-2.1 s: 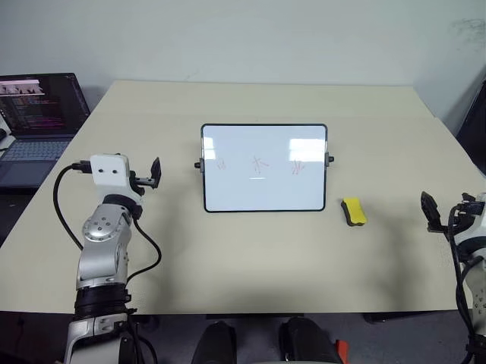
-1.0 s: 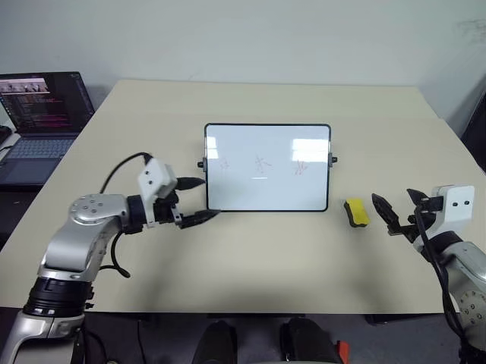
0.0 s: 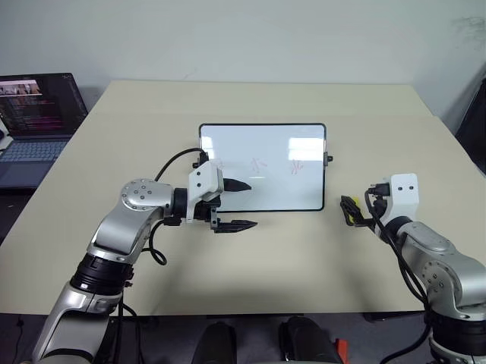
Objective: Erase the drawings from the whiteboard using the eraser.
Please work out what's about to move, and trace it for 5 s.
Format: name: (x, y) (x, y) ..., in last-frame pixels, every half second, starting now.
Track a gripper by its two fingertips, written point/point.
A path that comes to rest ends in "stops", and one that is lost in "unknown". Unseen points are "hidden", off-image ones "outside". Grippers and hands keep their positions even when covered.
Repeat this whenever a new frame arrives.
yellow and black eraser: (353, 212) (353, 212) (353, 211) (354, 211) (335, 202) (303, 187) (241, 154) (224, 155) (224, 166) (225, 174) (231, 174)
left gripper: (257, 223)/(251, 188) (260, 222)/(254, 187) (261, 223)/(255, 187) (262, 224)/(256, 188) (246, 214)/(234, 184) (219, 198)/(196, 176) (194, 192)/(168, 172) (200, 193)/(176, 172) (203, 191)/(180, 169) (203, 196)/(181, 174) (204, 202)/(183, 179)
right gripper: (341, 196)/(374, 193) (339, 196)/(368, 193) (339, 199)/(365, 197) (341, 201)/(363, 200) (321, 196)/(341, 192) (287, 186)/(306, 179) (229, 158)/(245, 145) (214, 159)/(226, 147) (215, 171)/(225, 158) (215, 179)/(225, 166) (221, 179)/(231, 165)

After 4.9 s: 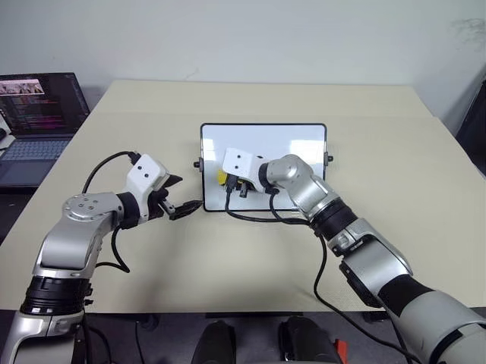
yellow and black eraser: (232, 178) (227, 156) (225, 168) (222, 173) (256, 173) (274, 177) (283, 187) (272, 178) (257, 164) (252, 171) (256, 175)
left gripper: (204, 202)/(183, 178) (205, 202)/(185, 180) (205, 207)/(185, 184) (206, 207)/(186, 184) (219, 199)/(201, 174) (224, 200)/(207, 175) (228, 202)/(212, 176) (226, 201)/(210, 176) (225, 202)/(207, 178) stops
right gripper: (222, 184)/(232, 170) (217, 161)/(229, 148) (215, 173)/(226, 160) (213, 177)/(223, 165) (242, 177)/(257, 164) (260, 180)/(276, 168) (269, 190)/(286, 178) (258, 180)/(275, 169) (244, 167)/(260, 155) (240, 174)/(254, 162) (244, 179)/(258, 167)

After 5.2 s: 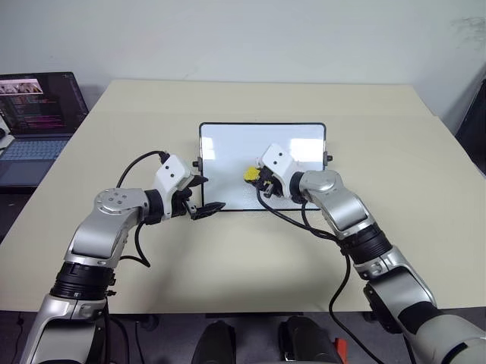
yellow and black eraser: (257, 177) (262, 171) (267, 172) (269, 170) (268, 169) (270, 163) (276, 173) (309, 170) (306, 159) (310, 179) (310, 193)
left gripper: (226, 204)/(209, 180) (226, 204)/(209, 180) (226, 204)/(209, 180) (226, 204)/(210, 180) (226, 204)/(210, 180) (227, 204)/(210, 180) (230, 203)/(214, 178) (239, 200)/(225, 174) (247, 200)/(233, 173) (252, 200)/(237, 173) (256, 200)/(240, 173)
right gripper: (245, 180)/(260, 168) (249, 174)/(264, 163) (255, 175)/(270, 163) (257, 173)/(272, 161) (257, 172)/(271, 161) (258, 166)/(273, 154) (263, 175)/(279, 164) (295, 171)/(313, 162) (292, 159)/(311, 151) (296, 179)/(315, 171) (296, 193)/(314, 184)

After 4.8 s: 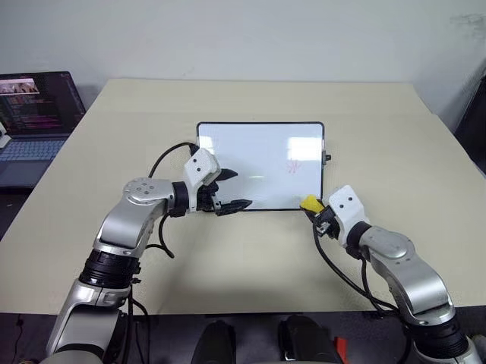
yellow and black eraser: (314, 207) (304, 177) (293, 173) (293, 183) (305, 164) (305, 158) (313, 165) (305, 168) (320, 179) (335, 197) (346, 212)
left gripper: (253, 202)/(238, 174) (257, 200)/(242, 173) (254, 206)/(238, 179) (254, 208)/(240, 180) (255, 209)/(241, 180) (255, 209)/(241, 181) (254, 210)/(241, 182) (255, 210)/(241, 183) (267, 214)/(255, 184) (281, 219)/(273, 186) (295, 223)/(290, 189)
right gripper: (301, 209)/(318, 199) (290, 178)/(308, 169) (280, 174)/(297, 165) (280, 185)/(297, 174) (293, 166)/(308, 155) (294, 158)/(310, 149) (301, 167)/(317, 157) (293, 170)/(309, 160) (308, 178)/(325, 171) (322, 193)/(342, 189) (333, 205)/(354, 203)

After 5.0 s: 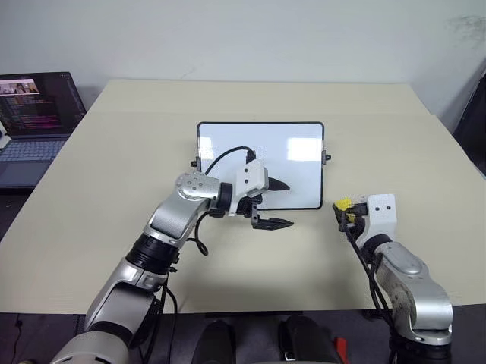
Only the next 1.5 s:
yellow and black eraser: (346, 212) (351, 218) stops
left gripper: (295, 223)/(290, 189) (297, 229)/(293, 192) (272, 224)/(262, 194) (210, 190)/(180, 181)
right gripper: (333, 205)/(354, 203) (336, 205)/(358, 202) (335, 192)/(369, 189) (364, 188)/(402, 188)

